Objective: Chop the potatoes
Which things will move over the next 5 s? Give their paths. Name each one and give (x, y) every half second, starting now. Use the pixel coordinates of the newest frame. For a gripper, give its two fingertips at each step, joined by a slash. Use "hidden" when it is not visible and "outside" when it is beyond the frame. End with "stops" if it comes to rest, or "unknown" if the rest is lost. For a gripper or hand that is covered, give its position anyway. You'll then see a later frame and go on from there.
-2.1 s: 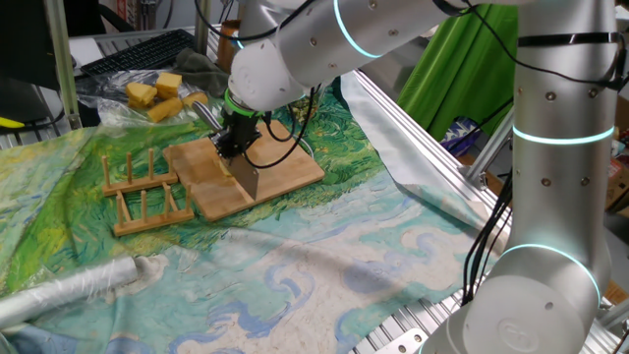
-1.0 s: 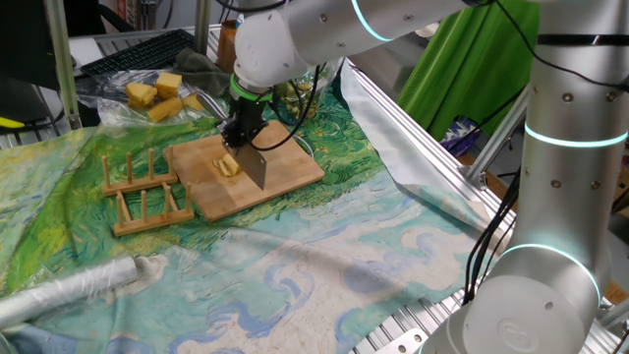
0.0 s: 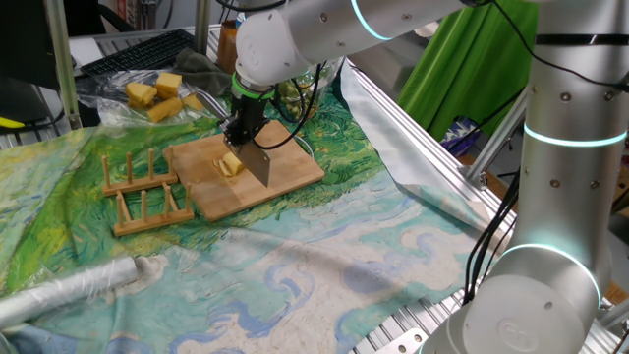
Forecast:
steel cleaver: (245, 150) (243, 152) (241, 154) (240, 156) (238, 159) (237, 161) (237, 162) (241, 157) (245, 152) (244, 154) (242, 159)
gripper: (235, 152)/(235, 151) (230, 160)/(231, 159) (231, 160)/(231, 160) (233, 156)/(233, 156) (229, 161)/(230, 161) (229, 165)/(230, 165) (229, 164)/(229, 164) (233, 159)/(234, 159) (237, 153)/(238, 153) (239, 153)/(239, 153) (235, 161)/(235, 161)

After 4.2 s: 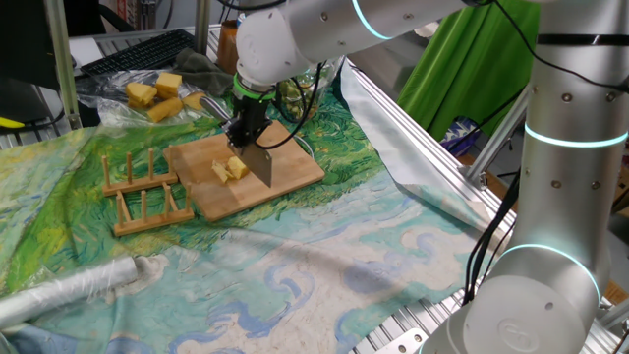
steel cleaver: (246, 151) (243, 156) (241, 161) (239, 163) (239, 160) (243, 155) (246, 151) (245, 156) (239, 164) (240, 163) (244, 157)
gripper: (238, 152)/(238, 152) (239, 154)/(239, 154) (233, 163)/(233, 163) (232, 165)/(232, 165) (230, 162)/(230, 162) (237, 155)/(237, 155) (238, 152)/(238, 151) (239, 154)/(239, 154) (232, 165)/(232, 165) (232, 164)/(232, 164) (236, 157)/(237, 157)

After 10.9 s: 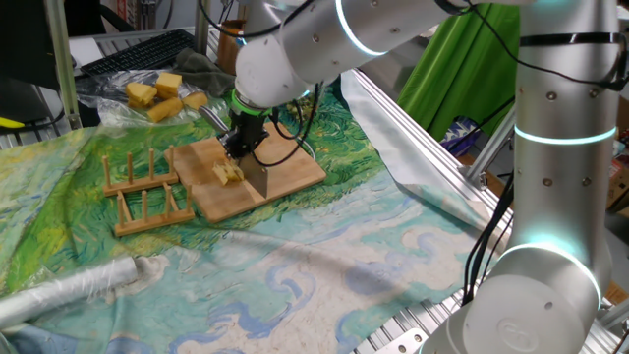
steel cleaver: (243, 162) (243, 161) (246, 160) (249, 157) (246, 161) (243, 164) (245, 161) (251, 157) (254, 153) (255, 153) (249, 161)
gripper: (236, 164)/(236, 164) (236, 163)/(237, 163) (239, 161)/(240, 161) (241, 160)/(241, 160) (236, 168)/(236, 168) (236, 167)/(236, 167) (238, 164)/(239, 164) (244, 158)/(245, 158) (245, 156)/(246, 156) (246, 156)/(246, 156) (240, 165)/(241, 165)

